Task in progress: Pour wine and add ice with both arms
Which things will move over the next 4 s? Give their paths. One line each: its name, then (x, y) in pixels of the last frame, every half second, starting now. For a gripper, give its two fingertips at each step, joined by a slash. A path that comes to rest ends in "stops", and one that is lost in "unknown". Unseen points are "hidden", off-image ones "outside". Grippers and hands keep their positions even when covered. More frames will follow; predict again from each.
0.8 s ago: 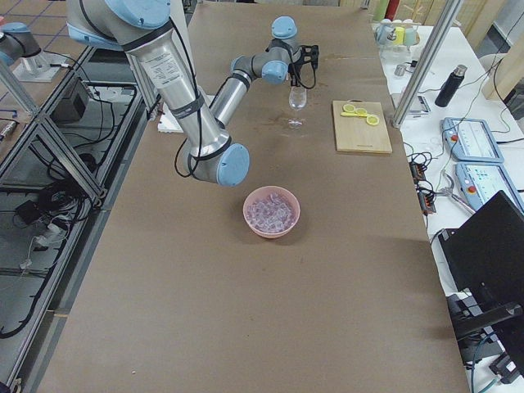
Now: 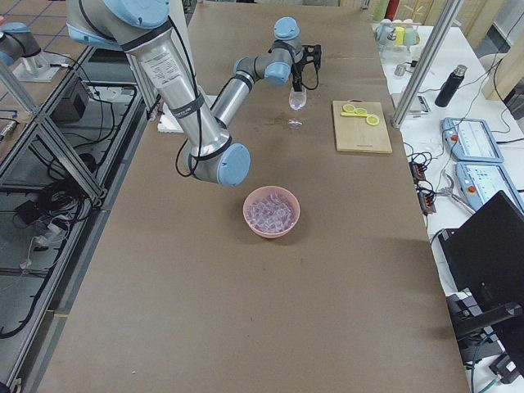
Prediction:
robot's right gripper: (300, 75)/(300, 92) (310, 95)/(309, 116) (308, 156)/(310, 177) (307, 217)/(315, 241) (301, 244)/(305, 270) (298, 246)/(301, 273) stops

